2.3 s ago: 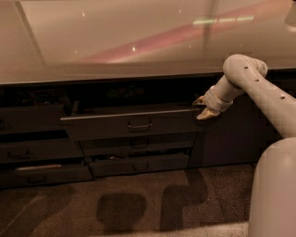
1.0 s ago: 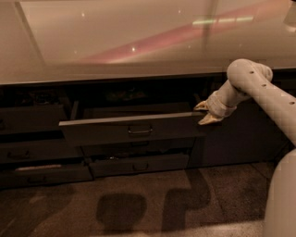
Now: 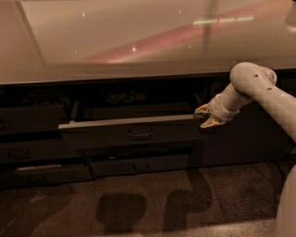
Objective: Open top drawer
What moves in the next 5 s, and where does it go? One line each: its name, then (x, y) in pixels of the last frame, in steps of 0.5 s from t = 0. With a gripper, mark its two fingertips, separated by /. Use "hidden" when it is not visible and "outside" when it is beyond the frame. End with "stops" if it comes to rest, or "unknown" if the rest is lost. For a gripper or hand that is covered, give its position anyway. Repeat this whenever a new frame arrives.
robot gripper: (195, 113)/(201, 126) (195, 113)/(201, 126) (196, 115)/(202, 127) (199, 115)/(202, 120) (200, 116)/(203, 119) (199, 118)/(203, 120) (199, 118)/(203, 121) (199, 119)/(203, 122) (203, 120)/(206, 124) (207, 125)/(208, 129) (206, 127)/(207, 131)

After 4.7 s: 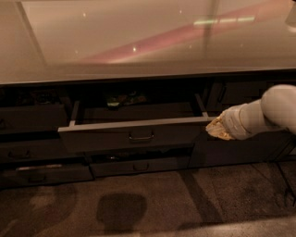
robot gripper: (206, 128)/(208, 132) (205, 126)/(207, 131) (206, 116)/(208, 120) (206, 107)/(209, 110) (205, 107)/(207, 111) (202, 109)/(205, 113) (199, 111)/(202, 115) (190, 112)/(194, 115) (171, 112)/(175, 115) (171, 113)/(176, 116) (173, 113)/(177, 117)

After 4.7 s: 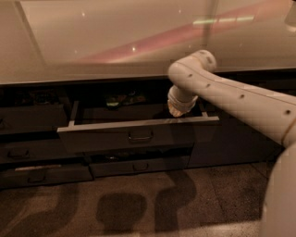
dark gray drawer: (137, 121) (137, 121) (137, 122) (138, 123) (138, 125) (138, 125) (138, 127) (138, 130) (139, 132) stops
green chip bag: (126, 98) (126, 98) (126, 98) (126, 100) (126, 102) (126, 102) (126, 104) (126, 107) (126, 110) stops
robot gripper: (172, 113)/(176, 116) (173, 113)/(177, 117) (174, 114)/(178, 118) (177, 115)/(180, 119) (177, 116)/(180, 120) (176, 118)/(179, 122) (174, 113)/(183, 126) (173, 104)/(190, 131) (171, 96)/(197, 137) (173, 95)/(198, 138) (176, 94)/(202, 141)

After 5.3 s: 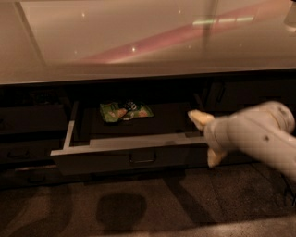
robot gripper: (188, 113)/(211, 167) (190, 124)/(213, 176) (192, 132)/(209, 171) (194, 137)/(203, 159) (194, 137)/(200, 150) (195, 137)/(200, 150) (196, 138)/(201, 150) (198, 140)/(203, 153) (200, 142)/(204, 155) (202, 139)/(205, 149) (205, 128)/(208, 136)

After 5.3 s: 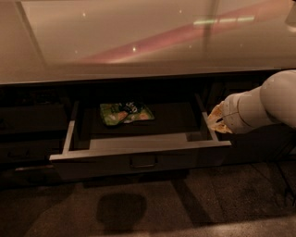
robot gripper: (208, 121)/(210, 127) (207, 125)/(208, 129) (206, 128)/(207, 132) (206, 129)/(207, 132) (208, 128)/(210, 132) (210, 128)/(212, 132) (208, 127)/(210, 131) (204, 127)/(206, 130) (201, 128)/(203, 131) (199, 130)/(202, 133) (196, 134)/(198, 137)

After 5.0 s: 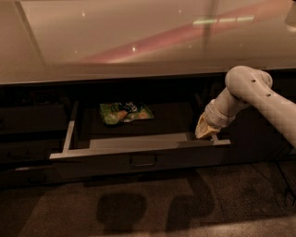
dark gray drawer: (139, 135) (140, 138) (140, 142) (141, 151) (142, 156) (142, 156) (142, 156) (142, 156) (142, 162) (144, 176) (145, 182)
green chip bag: (126, 112) (126, 114) (126, 118) (126, 129) (127, 134) (127, 134) (127, 134) (127, 135) (127, 141) (128, 157) (128, 165)
robot gripper: (196, 134)/(198, 137) (199, 138)/(202, 142) (200, 146)/(203, 150) (195, 134)/(211, 165) (193, 130)/(216, 174) (194, 131)/(217, 175) (193, 132)/(216, 175) (188, 132)/(212, 175) (185, 146)/(210, 187) (190, 164)/(220, 210) (189, 166)/(221, 218)

